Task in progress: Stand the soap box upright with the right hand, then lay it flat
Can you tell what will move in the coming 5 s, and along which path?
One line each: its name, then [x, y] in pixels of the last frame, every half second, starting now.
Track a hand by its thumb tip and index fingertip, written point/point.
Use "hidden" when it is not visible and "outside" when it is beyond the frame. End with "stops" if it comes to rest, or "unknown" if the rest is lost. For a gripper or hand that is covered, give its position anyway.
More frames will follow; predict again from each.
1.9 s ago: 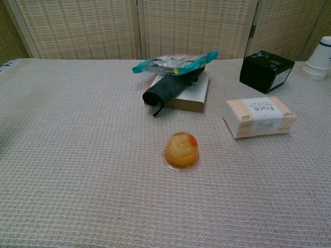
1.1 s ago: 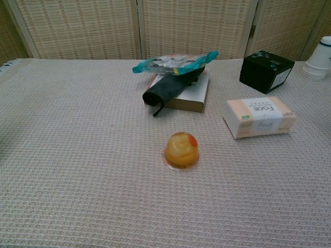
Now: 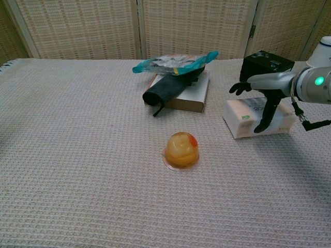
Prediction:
peach and white Face pack: [260, 117] [259, 118] [254, 110] [247, 86] [253, 97] [259, 101] [265, 105] [270, 109] [273, 110] [277, 109] [277, 109]
right robot hand: [255, 131]/[230, 92] [248, 130]/[230, 98] [241, 121]/[227, 92] [239, 81]/[243, 52] [253, 88]/[255, 66] [261, 92]/[261, 70] [268, 98]/[266, 73] [276, 105]/[273, 77] [280, 108]/[275, 78] [293, 106]/[277, 67] [308, 97]/[284, 43]

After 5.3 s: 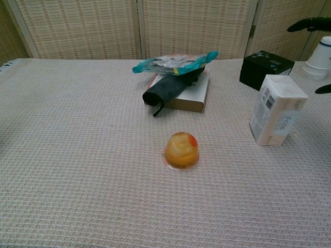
peach and white Face pack: [277, 109] [277, 109] [277, 109] [277, 109] [276, 110] [276, 107] [261, 78] [247, 88] [242, 97] [247, 101] [253, 108]
right robot hand: [316, 92]/[288, 30] [303, 93]/[272, 42] [294, 103]/[266, 56] [292, 106]/[267, 69] [290, 107]/[270, 75] [287, 101]/[270, 72] [280, 72]/[272, 45] [268, 85]/[261, 58] [263, 97]/[255, 67] [268, 104]/[262, 73] [275, 112]/[267, 82]

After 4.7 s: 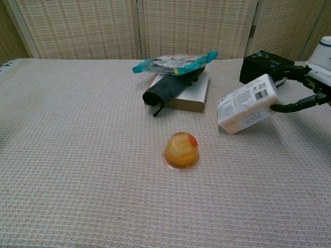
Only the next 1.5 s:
peach and white Face pack: [249, 104] [255, 110] [259, 115] [260, 117]
right robot hand: [271, 107]/[266, 77] [277, 116]/[268, 86] [283, 124]/[270, 89] [286, 129]/[273, 86]

